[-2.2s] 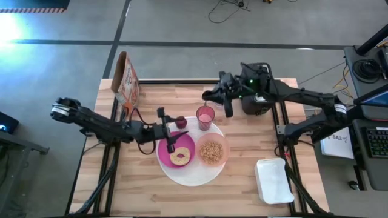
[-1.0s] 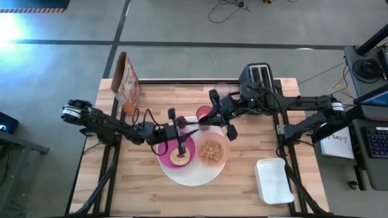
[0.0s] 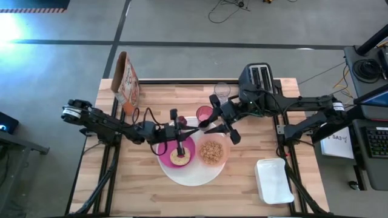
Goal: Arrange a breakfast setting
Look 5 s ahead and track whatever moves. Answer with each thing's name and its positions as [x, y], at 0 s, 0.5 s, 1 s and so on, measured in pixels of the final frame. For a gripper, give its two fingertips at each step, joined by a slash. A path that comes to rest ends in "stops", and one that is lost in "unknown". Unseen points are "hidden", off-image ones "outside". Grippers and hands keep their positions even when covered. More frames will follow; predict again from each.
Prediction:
spoon with teal handle: [194, 127] [194, 134] [193, 141] [193, 144] [197, 138] [198, 137] [202, 134] [205, 131] [207, 130] [209, 129] [215, 127]
robot's left gripper: [199, 128]/[199, 128] [194, 146]/[194, 146] [200, 157]/[200, 157] [205, 151]/[205, 151] [210, 144]/[210, 144] [210, 143]/[210, 143] [212, 137]/[212, 137] [212, 137]/[212, 137] [213, 136]/[213, 136] [207, 135]/[207, 135] [189, 130]/[189, 130]
robot's right gripper: [204, 131]/[202, 127] [214, 144]/[208, 137] [209, 150]/[203, 144] [209, 151]/[203, 146] [209, 151]/[203, 146] [213, 154]/[207, 150] [217, 156]/[211, 152] [211, 152]/[210, 152] [209, 151]/[209, 151] [203, 131]/[203, 131] [205, 123]/[205, 123]

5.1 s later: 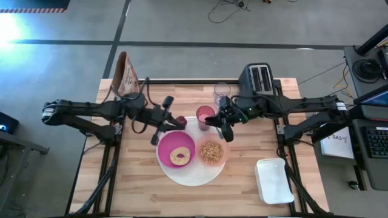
spoon with teal handle: [216, 127] [228, 126] [236, 129] [244, 134] [240, 141] [237, 146] [235, 149] stops
robot's left gripper: [186, 128]/[186, 128] [181, 125]/[181, 125] [181, 127]/[181, 127] [180, 129]/[180, 129] [178, 134]/[178, 134] [178, 134]/[178, 134] [178, 134]/[178, 134] [178, 134]/[178, 134] [178, 135]/[178, 135] [178, 135]/[178, 135] [174, 135]/[174, 135]
robot's right gripper: [206, 124]/[206, 123] [219, 120]/[219, 120] [233, 119]/[233, 119] [240, 126]/[240, 126] [237, 131]/[237, 131] [233, 139]/[233, 139] [231, 141]/[231, 141] [228, 144]/[228, 144] [229, 145]/[229, 145] [228, 144]/[230, 144] [226, 142]/[229, 142]

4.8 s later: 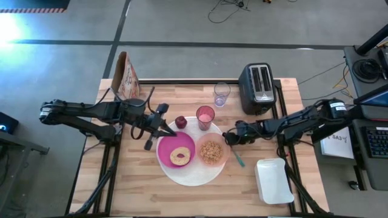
robot's left gripper: [177, 135]/[177, 135] [170, 132]/[170, 132] [166, 131]/[166, 131] [166, 131]/[166, 131] [167, 129]/[167, 129] [168, 130]/[168, 130] [170, 132]/[170, 132] [170, 131]/[170, 131] [170, 131]/[170, 131] [170, 134]/[170, 134] [173, 133]/[173, 133]
robot's right gripper: [227, 143]/[230, 143] [229, 139]/[232, 138] [229, 130]/[230, 128] [234, 127]/[233, 124] [236, 130]/[235, 127] [237, 133]/[237, 130] [237, 134]/[237, 131] [237, 135]/[237, 132] [245, 130]/[244, 127] stops

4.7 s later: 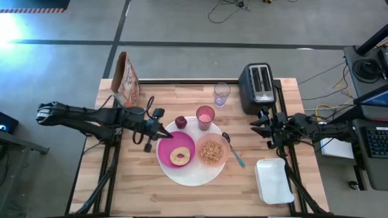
robot's left gripper: [172, 137]/[172, 137] [170, 132]/[170, 132] [162, 120]/[162, 120] [157, 119]/[157, 119] [150, 111]/[150, 111] stops

